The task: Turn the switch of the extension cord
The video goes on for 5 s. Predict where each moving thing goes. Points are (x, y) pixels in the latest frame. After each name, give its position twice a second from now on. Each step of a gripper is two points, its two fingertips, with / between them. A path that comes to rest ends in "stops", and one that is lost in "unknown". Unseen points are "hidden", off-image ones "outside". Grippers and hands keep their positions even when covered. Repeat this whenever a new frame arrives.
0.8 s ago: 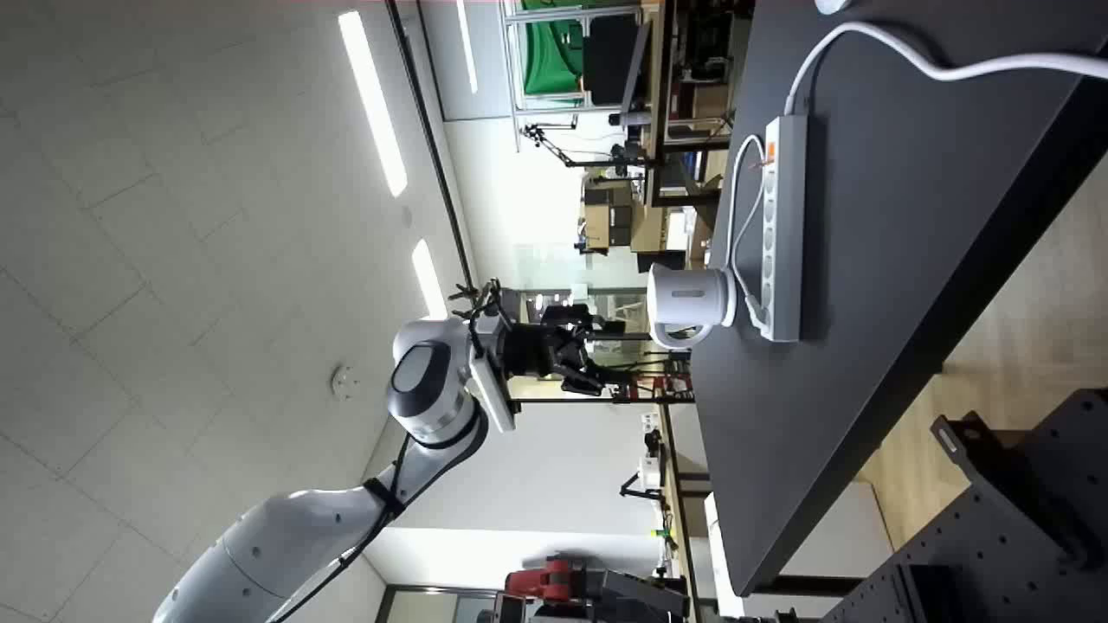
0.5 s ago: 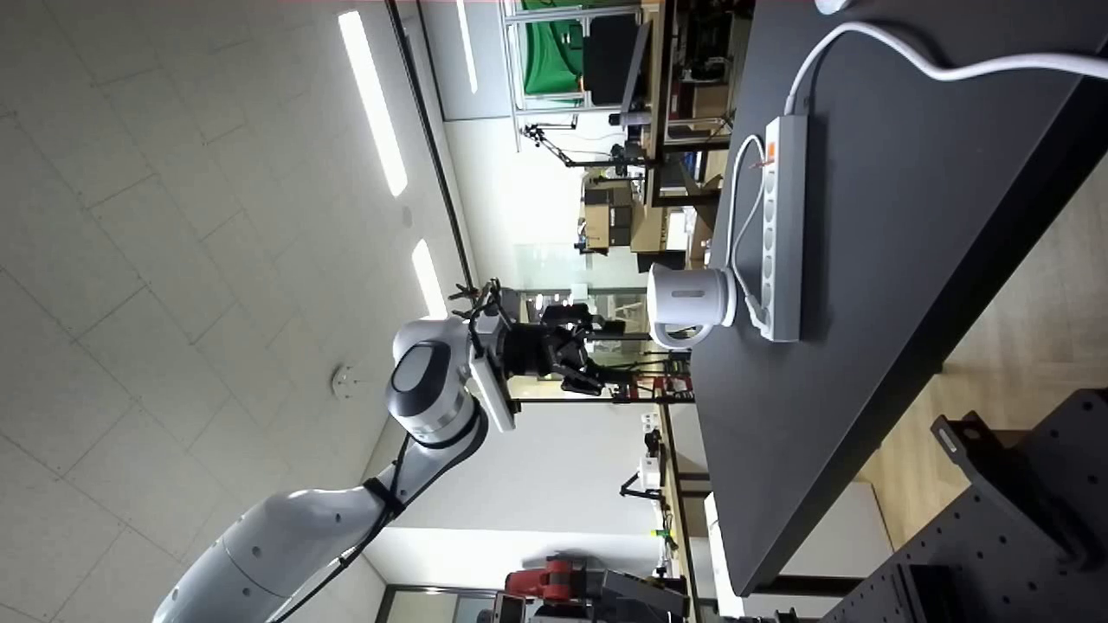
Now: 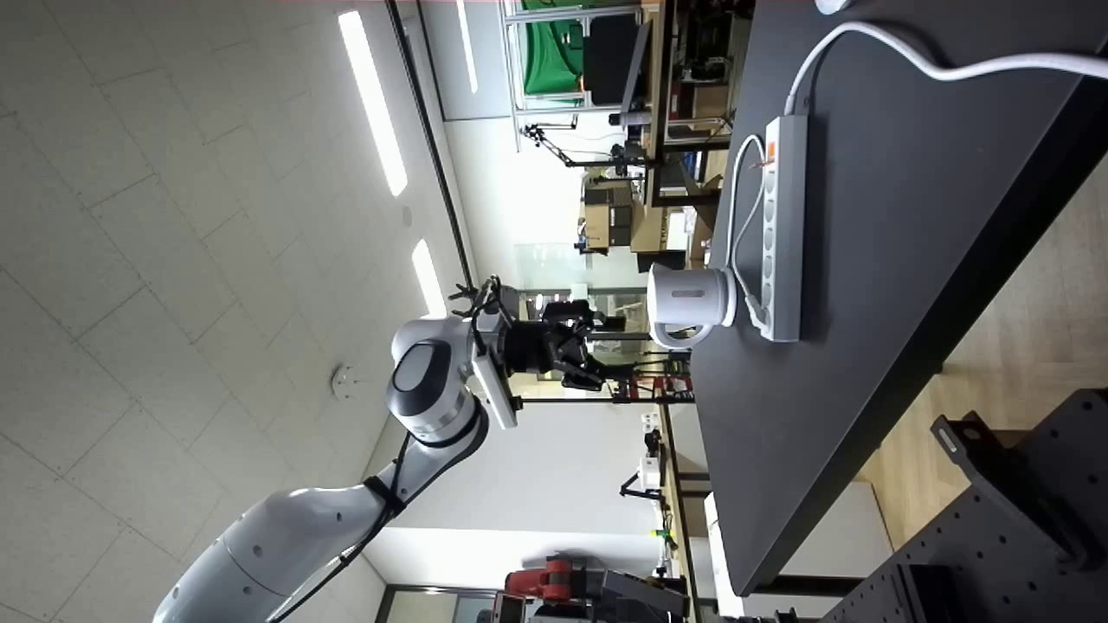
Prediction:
gripper: (625, 323)/(632, 370) (638, 250)/(641, 292) (646, 172)/(649, 215) (657, 113)/(659, 158) (658, 113)/(659, 157) (679, 121)/(678, 161) (697, 130)/(696, 148) (712, 142)/(712, 143) (735, 146)/(735, 146) (749, 147)/(749, 147) (758, 146)/(758, 146)

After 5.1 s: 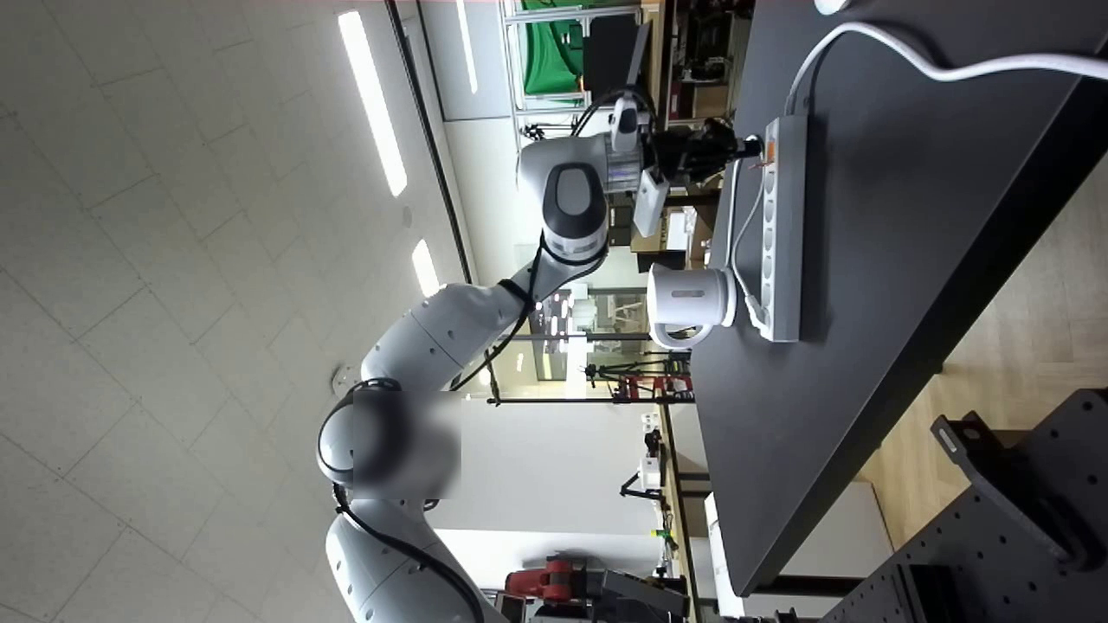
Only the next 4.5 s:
gripper: (762, 146)/(761, 146) (769, 139)/(769, 139) (771, 141)/(770, 141) (771, 148)/(770, 148) (773, 149)/(773, 150) (773, 147)/(773, 148) (773, 143)/(773, 143) (763, 141)/(763, 141) (690, 114)/(689, 120) (689, 119)/(683, 145)

